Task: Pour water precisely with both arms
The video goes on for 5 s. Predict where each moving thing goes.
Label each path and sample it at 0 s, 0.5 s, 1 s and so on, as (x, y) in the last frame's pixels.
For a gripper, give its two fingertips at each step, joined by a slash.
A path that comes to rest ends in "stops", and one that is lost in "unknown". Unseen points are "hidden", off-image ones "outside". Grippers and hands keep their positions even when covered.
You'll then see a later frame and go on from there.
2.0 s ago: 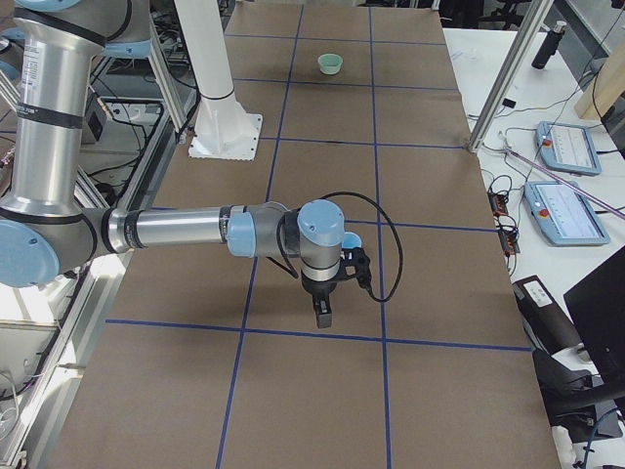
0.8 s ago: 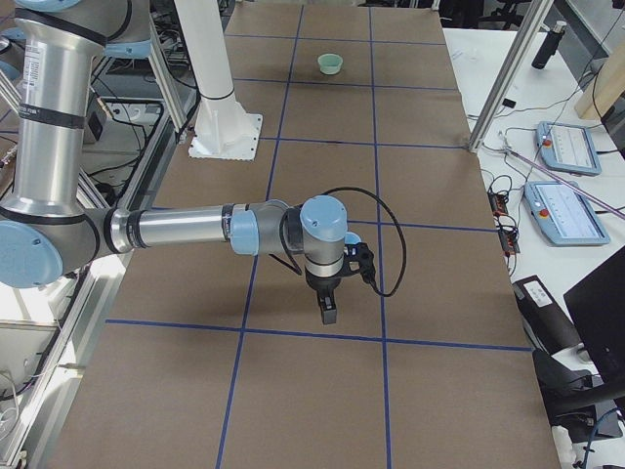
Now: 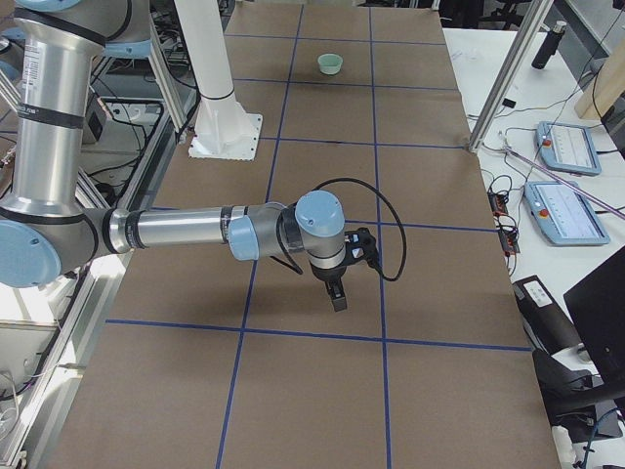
mint green bowl: (330, 64) (330, 64) (330, 64) (330, 64) (330, 65) (334, 66) (339, 68) (343, 92) (342, 115) (339, 132) (337, 141)
robot's left gripper: outside (356, 16)/(352, 22) (345, 42)/(341, 49) (337, 52)/(333, 60) (334, 58)/(334, 59) (333, 57)/(332, 58) (340, 59)/(340, 59) (345, 78)/(345, 78) (343, 117)/(343, 117) (340, 130)/(340, 130) (341, 132)/(341, 133)

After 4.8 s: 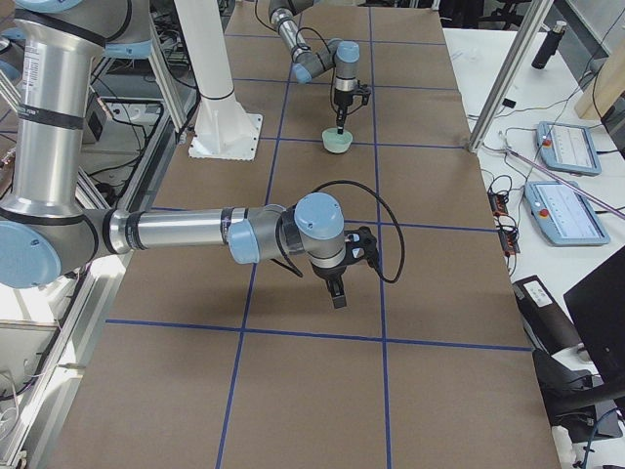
robot's left gripper: (341, 132)/(341, 133) (344, 127)/(342, 132) (352, 93)/(349, 101) (357, 33)/(351, 43) outside outside outside stops
robot's right gripper: (330, 268)/(339, 300) (331, 267)/(340, 299) (333, 264)/(341, 296) (338, 242)/(344, 274) (335, 197)/(335, 226) (334, 180)/(328, 205) (339, 196)/(327, 217) (341, 206)/(326, 225) (350, 216)/(335, 233) (345, 225)/(328, 240) (345, 231)/(328, 245)

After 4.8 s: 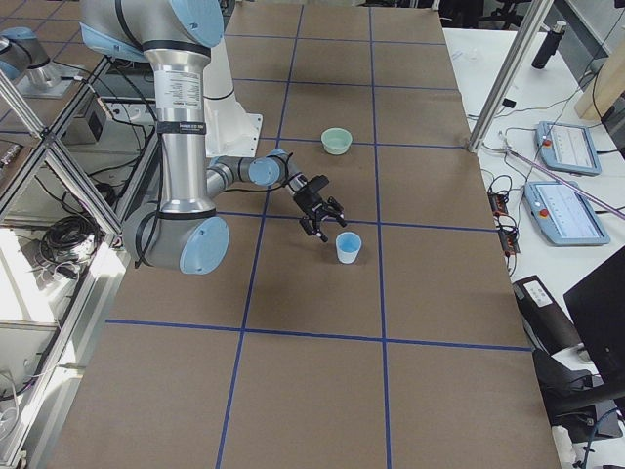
light blue cup: (348, 247) (348, 248) (349, 249) (349, 250) (350, 250) (351, 251) (357, 249) (364, 234) (371, 216) (373, 197) (365, 177)
robot's right gripper: (345, 227)/(328, 242) (346, 236)/(329, 250) (352, 243)/(334, 256) (359, 243)/(341, 256) (362, 248)/(343, 260) (363, 251)/(344, 263) (367, 252)/(352, 262) (375, 240)/(361, 251) (381, 219)/(369, 231) (384, 196)/(378, 210) (379, 173)/(380, 186)

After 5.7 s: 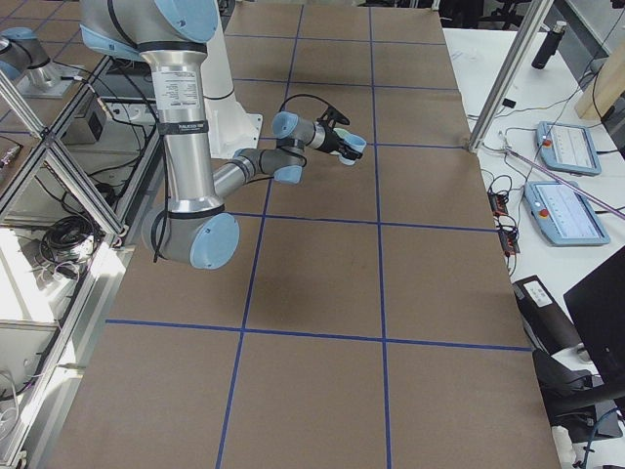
light blue cup: (352, 149) (339, 143) (333, 141) (330, 141) (329, 141) (328, 140) (327, 140) (327, 138) (328, 135) (329, 132) (331, 128)
robot's right gripper: (352, 147)/(362, 157) (333, 139)/(345, 148) (328, 135)/(339, 143) (327, 137)/(338, 144) (327, 137)/(338, 144) (326, 137)/(338, 143) (324, 138)/(336, 143) (324, 136)/(336, 141) (324, 136)/(336, 141) (325, 135)/(337, 140) (328, 127)/(340, 133)

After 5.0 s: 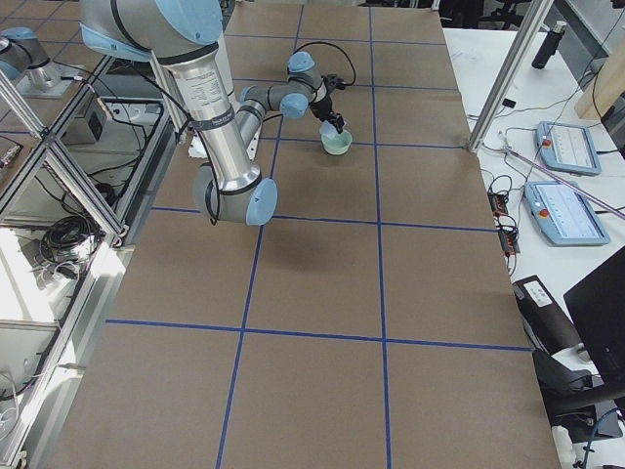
light blue cup: (331, 128) (343, 121) (358, 123) (373, 131) (383, 153) (384, 182) (376, 224) (372, 249) (368, 274) stops
robot's right gripper: (328, 126)/(340, 132) (340, 120)/(350, 129) (354, 119)/(360, 131) (374, 128)/(375, 141) (387, 150)/(385, 165) (391, 189)/(383, 205) (385, 231)/(375, 247) (381, 270)/(369, 284) (379, 278)/(368, 292) (379, 275)/(364, 292) (378, 272)/(363, 290)

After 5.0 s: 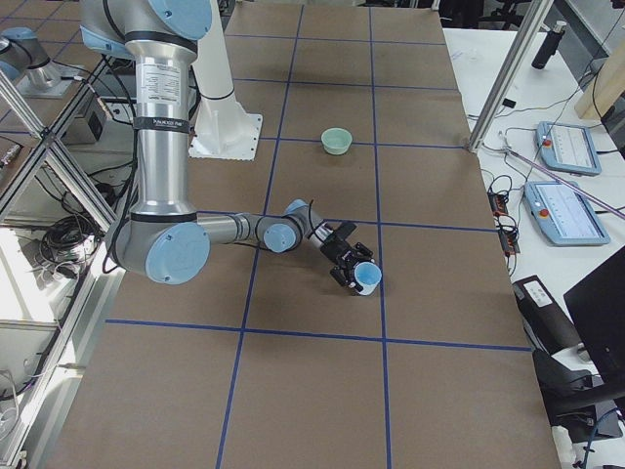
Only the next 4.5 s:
robot's right gripper: (378, 272)/(363, 290) (372, 277)/(357, 295) (366, 270)/(352, 288) (356, 265)/(343, 285) (349, 247)/(336, 267) (347, 221)/(336, 242) (352, 195)/(344, 215) (375, 185)/(370, 204) (397, 196)/(398, 216) (402, 215)/(410, 239)

